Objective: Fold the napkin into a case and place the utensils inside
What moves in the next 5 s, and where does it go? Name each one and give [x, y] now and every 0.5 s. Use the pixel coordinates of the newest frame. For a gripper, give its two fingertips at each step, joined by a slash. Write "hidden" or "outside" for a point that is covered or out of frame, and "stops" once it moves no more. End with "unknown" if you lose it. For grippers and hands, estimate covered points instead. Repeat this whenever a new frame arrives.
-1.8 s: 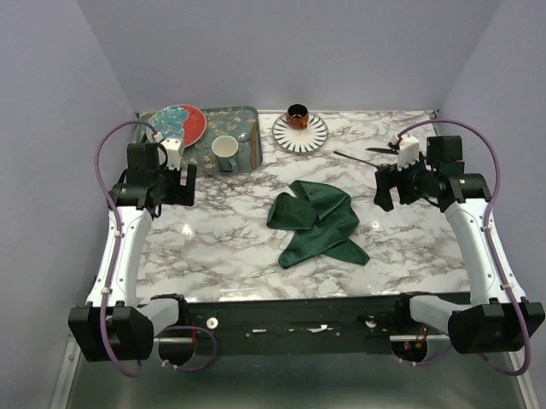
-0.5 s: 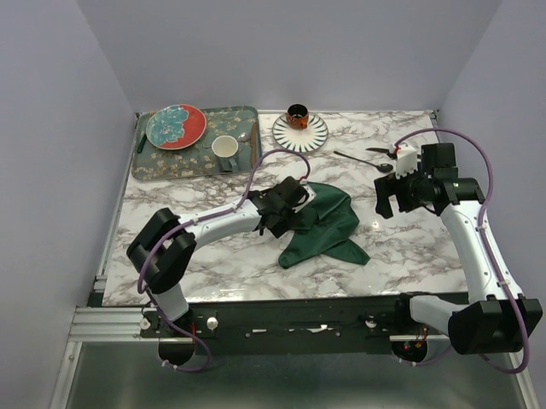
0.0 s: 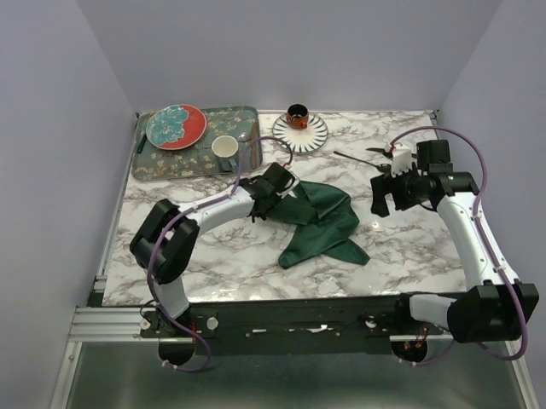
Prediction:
dark green cloth napkin: [317, 223] [305, 230] [301, 232] [301, 233] [302, 233] [306, 218] [302, 228] [295, 249] [294, 253] [294, 253] [299, 250]
robot's left gripper: [257, 208]/[257, 208] [254, 205]/[254, 205] [245, 235]/[245, 235] [243, 238]/[243, 238] [236, 237]/[236, 237] [226, 206]/[226, 206] [208, 216]/[208, 216] [205, 241]/[205, 241] [211, 237]/[211, 237] [215, 236]/[215, 236] [219, 226]/[219, 226]
robot's right gripper: [373, 210]/[396, 199] [350, 190]/[370, 181] [295, 213]/[307, 202] [284, 214]/[295, 205] [304, 216]/[304, 216] [362, 173]/[362, 173] [387, 221]/[387, 221] [359, 224]/[372, 210] [328, 203]/[340, 193] [307, 213]/[316, 203] [337, 193]/[337, 193]

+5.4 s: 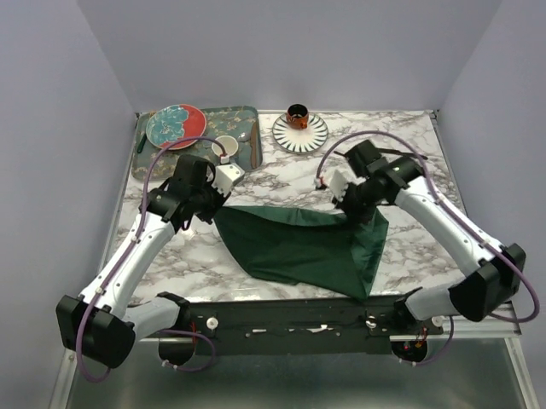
dark green cloth napkin: [305, 246] [304, 251] [304, 251] [304, 251] [304, 251] [303, 250] [298, 248] [294, 246] [297, 249] stops
robot's left gripper: [217, 209]/[217, 209] [213, 222]/[213, 222] [216, 224]/[216, 224] stops
robot's right gripper: [351, 222]/[351, 222] [321, 230]/[322, 229] [331, 226]/[342, 215] [340, 244]/[349, 232] [345, 279]/[343, 263] [350, 287]/[343, 269] [341, 271]/[341, 271] [339, 257]/[338, 255] [333, 258]/[333, 252] [328, 261]/[327, 255] [334, 254]/[334, 254]

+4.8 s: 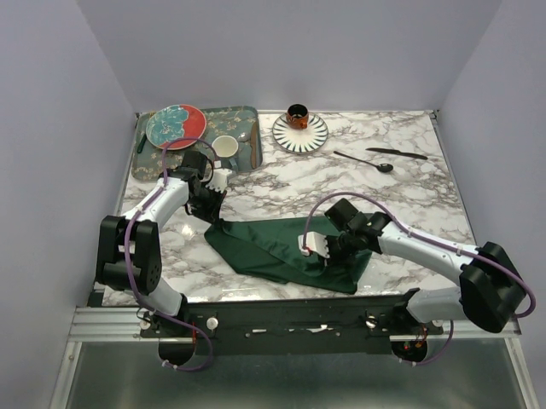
dark green cloth napkin: [299, 251] [301, 240] [303, 239] [304, 238] [306, 229] [311, 207] [316, 185] [310, 224] [304, 263] [301, 259] [299, 244]
robot's left gripper: [218, 224]/[218, 224] [214, 207]/[214, 207] [217, 207]/[217, 207] [219, 206]/[221, 207] [217, 207]/[217, 207] [208, 135]/[208, 135] [192, 157]/[192, 157] [168, 197]/[168, 197] [211, 177]/[211, 177] [227, 180]/[227, 180] [230, 169]/[230, 169]
robot's right gripper: [331, 263]/[331, 263] [356, 193]/[356, 193] [347, 196]/[347, 196] [346, 193]/[346, 193] [347, 192]/[347, 192] [391, 128]/[391, 128] [440, 165]/[440, 165] [450, 225]/[450, 225] [402, 176]/[402, 176] [371, 181]/[371, 181] [363, 169]/[363, 169]

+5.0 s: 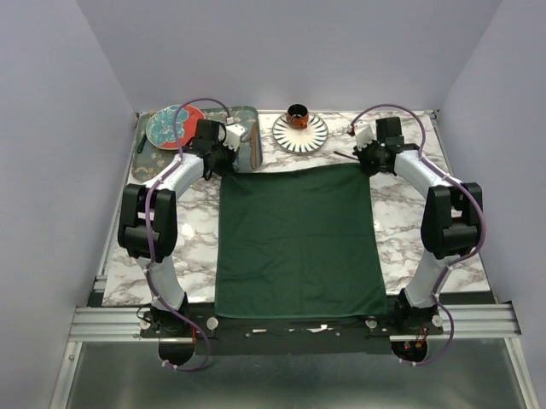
dark green cloth napkin: [299, 244] [299, 241] [299, 235] [298, 230] [298, 243] [299, 253] stops
robot's left gripper: [230, 169]/[230, 169] [227, 175]/[227, 175] [223, 169]/[223, 169] [220, 157]/[220, 157] [217, 209]/[217, 209] [228, 247]/[228, 247] [224, 248]/[224, 248] [225, 262]/[225, 262] [224, 261]/[225, 271] [227, 259]/[228, 264] [227, 259]/[227, 259]
robot's right gripper: [363, 169]/[363, 169] [365, 168]/[365, 168] [368, 163]/[368, 163] [370, 157]/[370, 157] [370, 198]/[370, 198] [368, 234]/[368, 234] [373, 241]/[373, 241] [371, 258]/[372, 254] [370, 262]/[370, 249] [368, 253]/[368, 251] [371, 253]/[371, 253]

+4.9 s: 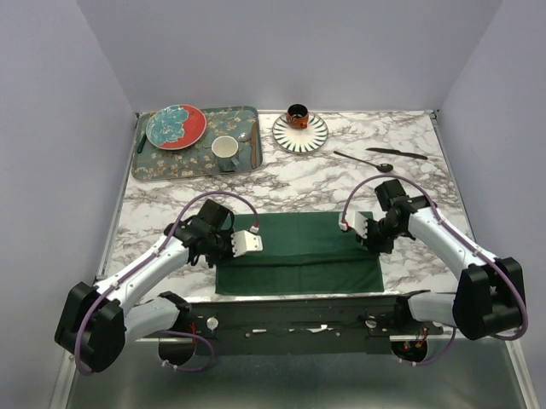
dark green cloth napkin: [299, 254] [299, 254] [299, 254] [299, 254] [299, 255] [299, 256] [299, 256] [299, 256] [299, 256] [299, 256] [301, 243]
robot's left gripper: [228, 258]/[228, 258] [225, 266]/[225, 266] [226, 277]/[226, 277] [226, 280]/[226, 280] [225, 278]/[225, 278] [225, 280]/[225, 280] [227, 259]/[224, 279] [219, 202]/[225, 210] [226, 210]/[231, 217] [231, 222]/[231, 222] [230, 211]/[230, 211]
robot's right gripper: [370, 252]/[370, 252] [375, 266]/[375, 266] [375, 270]/[375, 270] [376, 270]/[376, 270] [378, 271]/[378, 271] [381, 277]/[380, 273] [380, 261]/[376, 245] [370, 195]/[374, 188] [363, 210]/[367, 204] [360, 219]/[361, 219] [361, 201]/[361, 201]

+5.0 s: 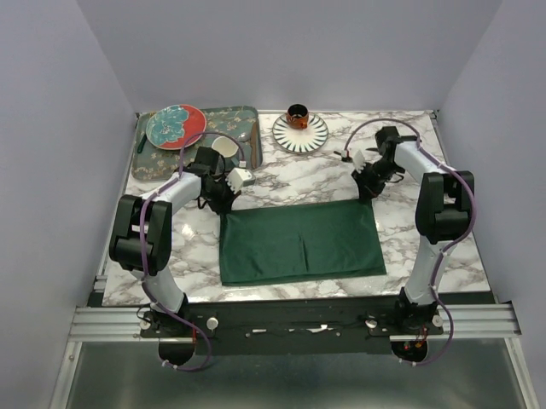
dark green cloth napkin: [301, 243] [300, 224] [299, 221] [299, 221] [299, 221] [300, 221] [301, 222] [302, 223] [304, 225] stops
robot's left gripper: [230, 211]/[230, 211] [226, 184]/[230, 189] [230, 230]/[232, 239] [229, 238]/[232, 247] [229, 237]/[232, 246] [233, 242]/[234, 249] [232, 248]/[233, 254] [232, 247]/[233, 252] [233, 247]/[234, 253] stops
robot's right gripper: [361, 201]/[361, 201] [362, 188]/[368, 181] [368, 227]/[371, 219] [368, 244]/[369, 236] [369, 238]/[369, 237] [370, 239]/[370, 239] [370, 242]/[370, 242] [371, 247]/[371, 247] [372, 254]/[372, 254] stops

